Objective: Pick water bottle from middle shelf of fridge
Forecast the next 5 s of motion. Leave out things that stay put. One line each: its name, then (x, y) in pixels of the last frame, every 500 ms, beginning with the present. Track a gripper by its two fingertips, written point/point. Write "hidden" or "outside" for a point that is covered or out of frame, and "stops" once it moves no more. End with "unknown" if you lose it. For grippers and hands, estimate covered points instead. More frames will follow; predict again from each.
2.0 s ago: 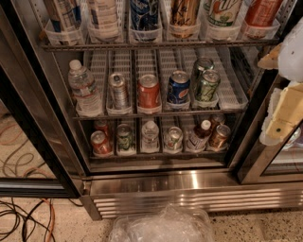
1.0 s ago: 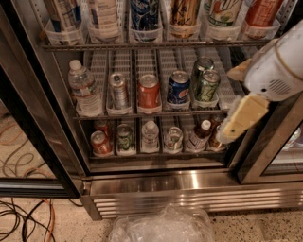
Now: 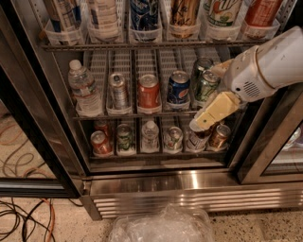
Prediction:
robot gripper with yellow fingers: (192, 127)/(211, 69) (178, 129)/(201, 71) (148, 132)/(179, 72) (124, 134)/(159, 71) (113, 133)/(146, 66) (89, 146)/(132, 77) (64, 158)/(117, 88) (63, 151)/(121, 87) (62, 145)/(122, 85) (66, 133)/(134, 97) (80, 121)/(151, 109)

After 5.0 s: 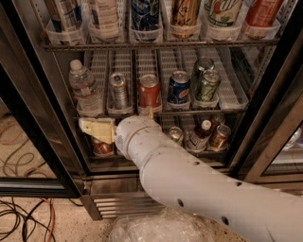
robot gripper with yellow fingers: (80, 121)/(151, 109) (73, 118)/(146, 105) (66, 114)/(140, 102) (51, 113)/(129, 100) (37, 112)/(117, 99) (35, 111)/(115, 100) (32, 111)/(112, 101) (32, 109)/(110, 100) (36, 107)/(114, 99) (39, 104)/(117, 97) (35, 101)/(113, 95)

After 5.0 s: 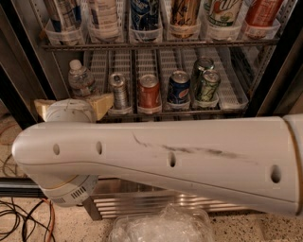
robot gripper with yellow fingers: (35, 101)/(113, 95) (36, 102)/(115, 96) (38, 103)/(112, 98) (43, 103)/(106, 99) (55, 101)/(102, 99) (53, 102)/(100, 101) (52, 104)/(101, 103) (55, 105)/(102, 106) (61, 106)/(105, 107) (65, 106)/(108, 106) (69, 104)/(109, 105)

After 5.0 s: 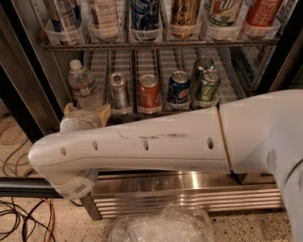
clear water bottle: (84, 89) (84, 89) (84, 89) (84, 89) (85, 88) (88, 86) (95, 82) (96, 82) (96, 82) (96, 80) (96, 77)
slim silver can: (119, 92) (119, 92) (119, 92) (120, 91) (123, 89) (126, 86) (128, 80) (129, 83) (128, 84) stops
robot gripper with yellow fingers: (69, 104)/(109, 105) (69, 103)/(110, 104) (70, 102)/(110, 104) (71, 101)/(111, 102) (71, 97)/(114, 98) (73, 92)/(119, 93) (80, 84)/(127, 87) (81, 83)/(116, 85) (82, 84)/(112, 85) (81, 83)/(109, 84) (80, 80)/(108, 81)

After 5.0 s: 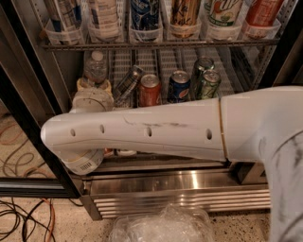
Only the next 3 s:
clear water bottle: (96, 77) (95, 77) (93, 81) (90, 83) (87, 81) (90, 77) (91, 76)
robot gripper with yellow fingers: (80, 80)/(108, 81) (80, 80)/(107, 81) (78, 82)/(106, 83) (75, 83)/(104, 85) (71, 82)/(101, 84) (73, 78)/(105, 80) (74, 76)/(106, 79)

